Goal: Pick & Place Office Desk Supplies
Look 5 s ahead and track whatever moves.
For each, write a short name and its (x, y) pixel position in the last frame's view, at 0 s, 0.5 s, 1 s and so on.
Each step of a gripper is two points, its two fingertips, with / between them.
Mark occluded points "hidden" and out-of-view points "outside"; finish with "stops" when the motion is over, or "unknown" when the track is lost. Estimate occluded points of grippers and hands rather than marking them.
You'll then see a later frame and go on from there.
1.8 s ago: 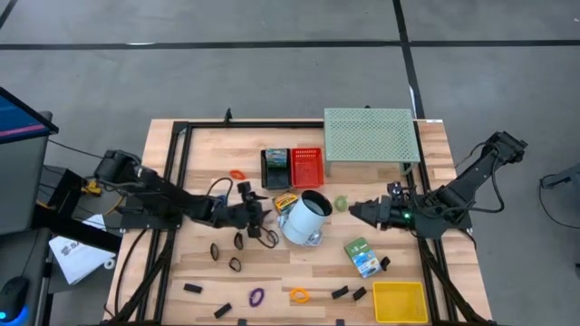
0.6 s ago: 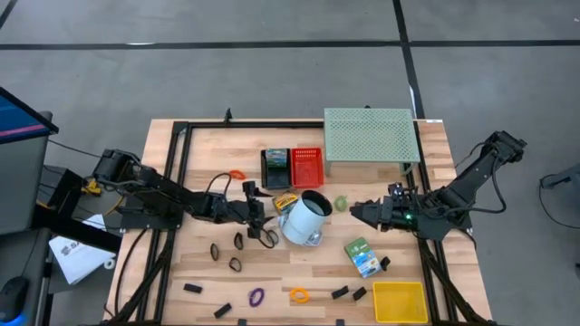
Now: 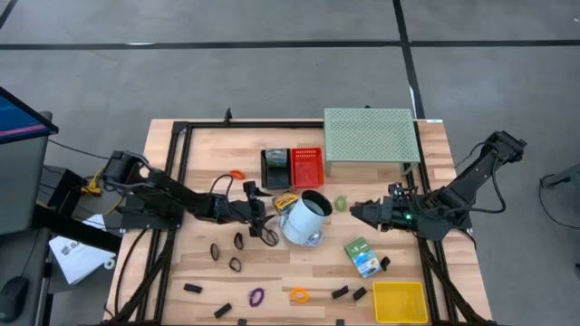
green and blue crayon box: (276, 158) (276, 158) (276, 158) (276, 158) (277, 152) (277, 140) stops
yellow and green crayon box: (285, 201) (285, 201) (285, 201) (285, 201) (284, 194) (282, 182) (270, 152) (261, 121) (278, 123) (282, 138) (272, 149)
black plastic basket: (275, 168) (275, 168) (275, 168) (275, 168) (275, 161) (275, 150) (275, 146) (275, 146) (275, 146) (275, 148) (275, 159)
robot's left gripper: (273, 196)/(276, 214) (278, 195)/(281, 213) (280, 195)/(282, 210) (281, 201)/(283, 207) (282, 189)/(284, 195) (277, 180)/(279, 186) (274, 171)/(277, 176) (258, 116)/(263, 120) (275, 123)/(279, 127) (277, 146)/(281, 150) (268, 156)/(273, 158)
robot's right gripper: (350, 209)/(352, 213) (351, 210)/(352, 214) (351, 210)/(352, 214) (351, 210)/(352, 214) (351, 210)/(352, 214) (351, 209)/(352, 213) (352, 206)/(353, 210) (351, 199)/(352, 203) stops

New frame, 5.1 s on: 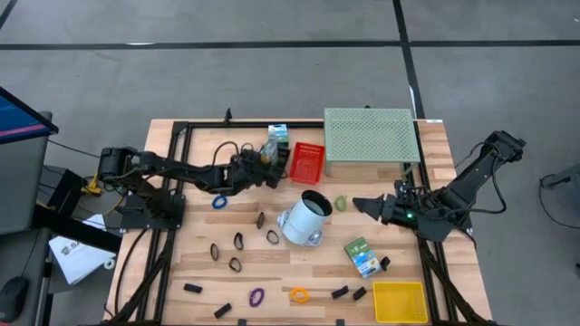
yellow and green crayon box: (269, 151) (270, 163) (271, 165) (267, 157) (266, 164) stops
robot's left gripper: (265, 161)/(270, 163) (268, 172)/(273, 173) (268, 174)/(272, 176) (261, 159)/(265, 161) (261, 168)/(265, 169) (261, 166)/(266, 166) (258, 163)/(267, 165) (266, 146)/(273, 148) (267, 112)/(275, 114) (264, 123)/(272, 123) (267, 126)/(274, 126)
robot's right gripper: (353, 199)/(354, 202) (353, 203)/(355, 205) (354, 206)/(355, 208) (353, 207)/(356, 208) (354, 210)/(357, 210) (355, 212)/(358, 211) (356, 213)/(359, 212) (356, 211)/(359, 211) (354, 200)/(357, 202) stops

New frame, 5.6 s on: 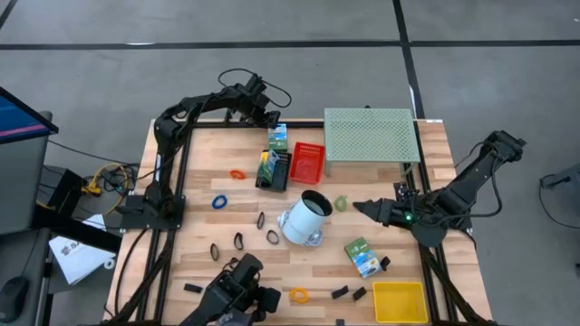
green and blue crayon box: (277, 137) (278, 137) (282, 136) (281, 124) (280, 112) (278, 123) (275, 149) (273, 165) (274, 167) stops
robot's left gripper: (268, 128)/(275, 128) (271, 127)/(276, 127) (276, 125)/(276, 125) (278, 116)/(278, 116) (279, 100)/(279, 100) (277, 120)/(277, 120) (279, 142)/(279, 142) (276, 155)/(276, 155) (275, 158)/(275, 158) (274, 150)/(280, 151) (280, 164)/(285, 165)

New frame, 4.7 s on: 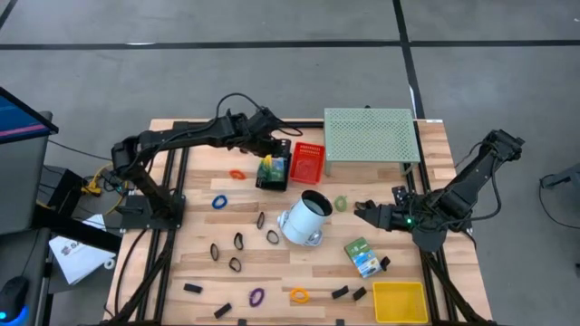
robot's left gripper: (276, 152)/(283, 153) (275, 174)/(277, 175) (271, 188)/(271, 188) (273, 188)/(273, 188) (273, 183)/(273, 183) (273, 178)/(273, 178) (278, 172)/(278, 172) (273, 154)/(275, 155) (264, 145)/(268, 148) (271, 151)/(272, 156) (271, 156)/(271, 162)
robot's right gripper: (355, 212)/(358, 213) (355, 212)/(359, 213) (356, 214)/(359, 215) (356, 215)/(360, 216) (356, 215)/(360, 216) (356, 215)/(359, 216) (356, 213)/(360, 214) (351, 223)/(357, 226) (343, 268)/(350, 271) (359, 271)/(367, 265) (355, 271)/(368, 258)

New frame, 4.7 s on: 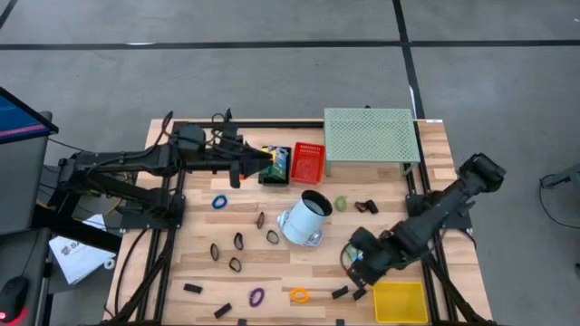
green and blue crayon box: (362, 257) (362, 257) (372, 248) (373, 246) (374, 246) (374, 246) (374, 246) (374, 246) (374, 244) (363, 246) (349, 260)
robot's left gripper: (273, 156)/(273, 161) (269, 161)/(269, 168) (265, 163)/(265, 170) (265, 163)/(265, 170) (265, 163)/(265, 170) (264, 169)/(264, 176) stops
robot's right gripper: (357, 270)/(366, 260) (361, 274)/(375, 261) (370, 266)/(384, 255) (368, 261)/(381, 250) (372, 267)/(384, 256) (370, 269)/(383, 259) (374, 267)/(387, 257) (375, 268)/(388, 258) (380, 261)/(384, 258) (372, 259)/(372, 259) (357, 264)/(357, 264)

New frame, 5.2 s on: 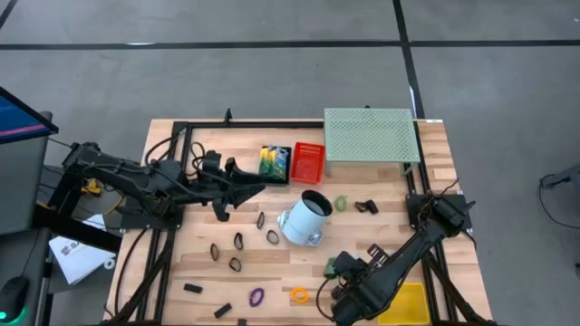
green and blue crayon box: (343, 269) (330, 266) (310, 258) (286, 249) (281, 229) (277, 220) (276, 222) (276, 221) (276, 221) hidden hidden
robot's left gripper: (266, 179)/(265, 187) (263, 208)/(263, 219) (278, 227)/(278, 248) (287, 236)/(286, 261) (280, 229)/(282, 253) (278, 219)/(279, 242) (282, 210)/(285, 231) (284, 213)/(286, 227) (284, 215)/(286, 223) (280, 216)/(281, 224) (264, 201)/(266, 208)
robot's right gripper: (353, 267)/(353, 267) (345, 262)/(345, 262) (322, 255)/(322, 255) (305, 243)/(305, 243) (298, 226)/(298, 226) (288, 220)/(288, 220) (285, 219)/(285, 219) (285, 219)/(285, 219) (283, 220)/(283, 220) (267, 225)/(270, 221) (286, 210)/(290, 204)

